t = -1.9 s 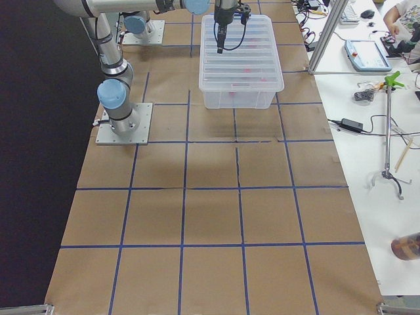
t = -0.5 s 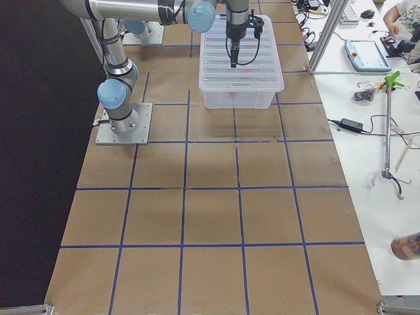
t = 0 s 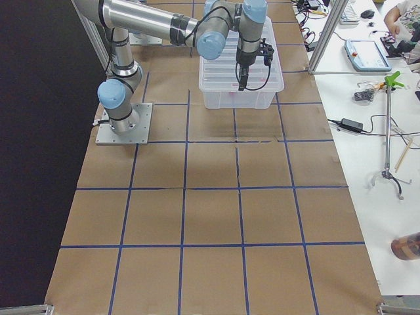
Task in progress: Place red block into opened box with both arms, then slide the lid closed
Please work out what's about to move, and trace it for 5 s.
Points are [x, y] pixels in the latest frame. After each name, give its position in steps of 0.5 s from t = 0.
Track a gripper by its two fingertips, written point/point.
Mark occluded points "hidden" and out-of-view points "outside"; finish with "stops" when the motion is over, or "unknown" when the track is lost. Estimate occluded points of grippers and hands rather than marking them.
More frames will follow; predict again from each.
clear ribbed plastic lid: [240, 51] [240, 51] [240, 51] [240, 51] [240, 53] [240, 56] [241, 62] [241, 68] [241, 72] [241, 75] [241, 78]
right gripper: [241, 91]/[241, 85] [240, 98]/[240, 92] [239, 103]/[239, 97] [239, 104]/[239, 98] [240, 105]/[240, 99] [242, 108]/[242, 102] [243, 116]/[243, 110] [243, 125]/[243, 119] [244, 123]/[244, 117] [244, 114]/[244, 108] [245, 105]/[245, 100]
left gripper: outside outside outside outside outside [218, 7]/[232, 7] [221, 12]/[234, 12] [224, 17]/[236, 17] outside outside outside

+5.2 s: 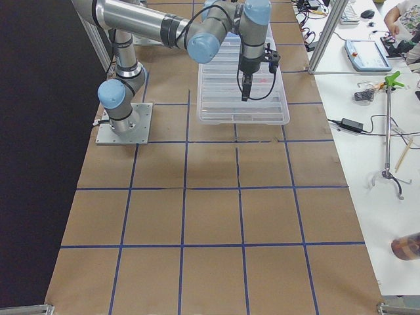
right gripper: [245, 101]/[245, 96] [240, 82]/[240, 77] [236, 62]/[236, 58] [234, 53]/[234, 49] [238, 67]/[238, 62] [242, 81]/[242, 76] [242, 111]/[242, 105] [239, 151]/[239, 145] [237, 150]/[237, 144] [235, 145]/[235, 139] [234, 137]/[234, 131]

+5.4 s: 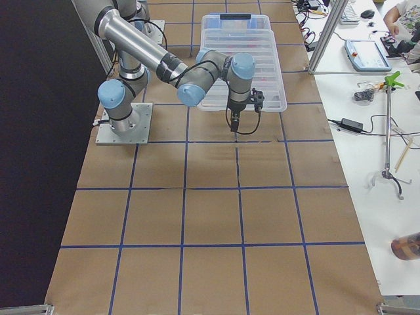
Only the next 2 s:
clear ribbed plastic lid: [241, 68] [241, 62] [240, 56] [240, 51] [240, 51]
right gripper: [234, 131]/[234, 125] [235, 122]/[235, 116] [236, 112]/[236, 106] [236, 100]/[236, 94] [237, 81]/[237, 76]

